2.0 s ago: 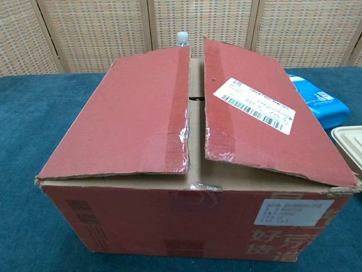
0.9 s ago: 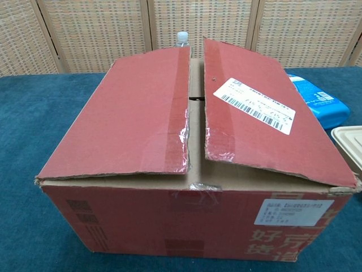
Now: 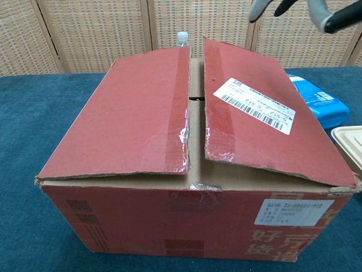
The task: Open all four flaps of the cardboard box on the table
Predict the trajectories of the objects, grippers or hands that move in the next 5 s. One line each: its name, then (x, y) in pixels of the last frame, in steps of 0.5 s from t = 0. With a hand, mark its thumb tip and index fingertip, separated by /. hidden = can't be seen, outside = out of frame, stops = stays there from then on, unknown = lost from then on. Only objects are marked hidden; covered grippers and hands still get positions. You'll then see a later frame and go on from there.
right robot hand: (315, 0)/(252, 21) (251, 8)/(197, 38) (225, 33)/(178, 60) (219, 44)/(177, 71) (222, 46)/(187, 78) (233, 26)/(199, 64) (263, 5)/(225, 31) outside outside outside outside

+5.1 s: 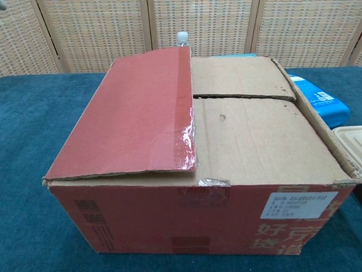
left robot hand: (0, 0)/(5, 8) (22, 0)/(84, 5) (113, 4)/(169, 27) (170, 29)/(214, 64) (188, 56)/(221, 92) (182, 45)/(202, 88) (171, 21)/(189, 69) (148, 0)/(169, 41) (110, 0)/(136, 10) outside outside
right robot hand: outside outside (361, 41)/(354, 32) (361, 48)/(352, 38) (361, 48)/(358, 38) (361, 46)/(358, 36) (361, 45)/(357, 35) outside outside outside outside

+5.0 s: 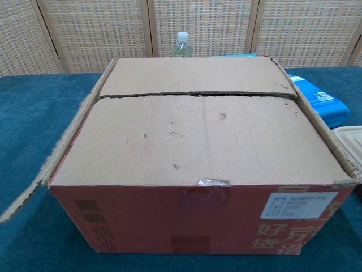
red cardboard box: (197, 152) (197, 152) (197, 152) (197, 152) (197, 152) (197, 152) (197, 149) (197, 145) (197, 143) (197, 146) (197, 152)
left robot hand: outside (36, 35)/(62, 0) (95, 64)/(123, 17) (121, 84)/(146, 33) (132, 97)/(155, 45) (138, 99)/(158, 46) (134, 70)/(156, 22) (127, 28)/(150, 0) (126, 5)/(148, 0) (124, 5)/(144, 0) (116, 9)/(133, 0)

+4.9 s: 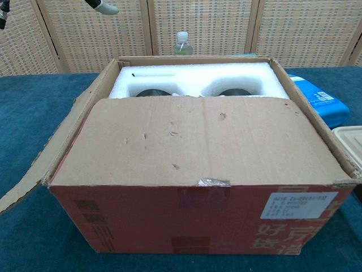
red cardboard box: (197, 152) (197, 152) (197, 152) (197, 152) (197, 152) (197, 152) (197, 150) (197, 145) (197, 142) (197, 149) (197, 160)
left robot hand: (118, 11)/(136, 0) (112, 8)/(125, 8) (120, 27)/(126, 51) (134, 54)/(136, 78) (144, 76)/(145, 98) (142, 73)/(143, 96) (137, 34)/(144, 69) (132, 2)/(145, 35) (114, 0)/(136, 29) (57, 10)/(110, 74) (10, 23)/(86, 96)

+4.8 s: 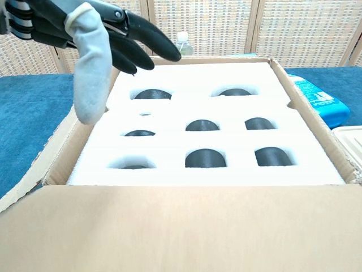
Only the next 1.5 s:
left robot hand: (3, 26)/(89, 120) (22, 19)/(83, 59) outside outside

